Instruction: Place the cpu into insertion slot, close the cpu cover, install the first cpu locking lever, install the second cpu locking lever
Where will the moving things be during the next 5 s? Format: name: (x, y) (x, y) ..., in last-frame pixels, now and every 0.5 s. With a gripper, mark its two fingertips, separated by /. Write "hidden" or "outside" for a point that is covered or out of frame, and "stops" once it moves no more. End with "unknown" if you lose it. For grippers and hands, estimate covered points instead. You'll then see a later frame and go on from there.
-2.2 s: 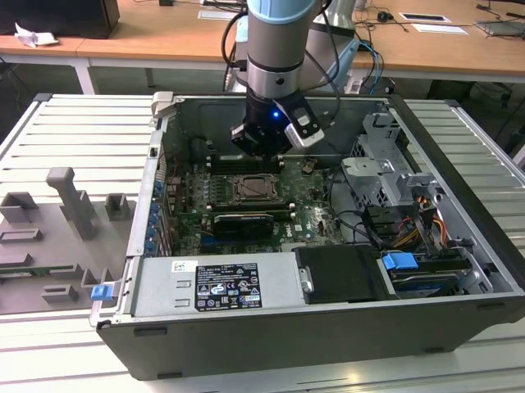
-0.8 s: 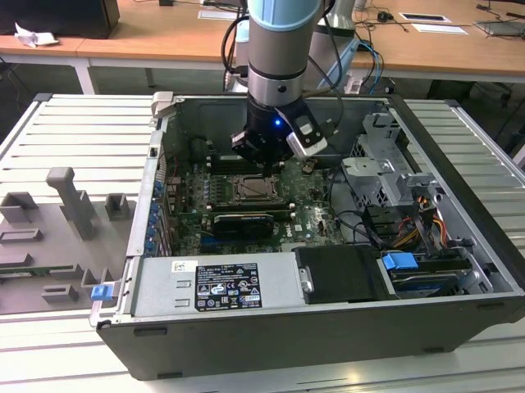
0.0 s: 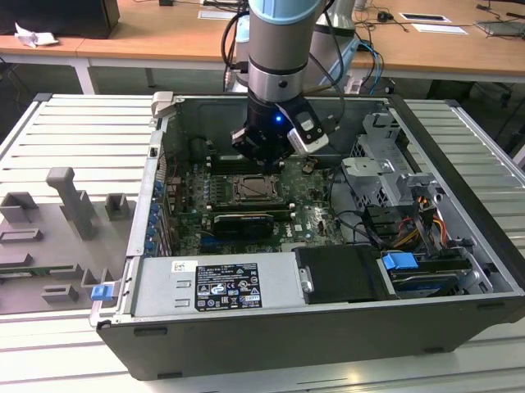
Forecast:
gripper: (267, 175)/(266, 175) (267, 178)/(267, 178) (268, 186)/(268, 186) (268, 190)/(267, 190) (261, 191)/(260, 191) (256, 192)/(256, 192) (251, 193)/(251, 193) (241, 201)/(241, 201) (236, 203)/(236, 203) stops

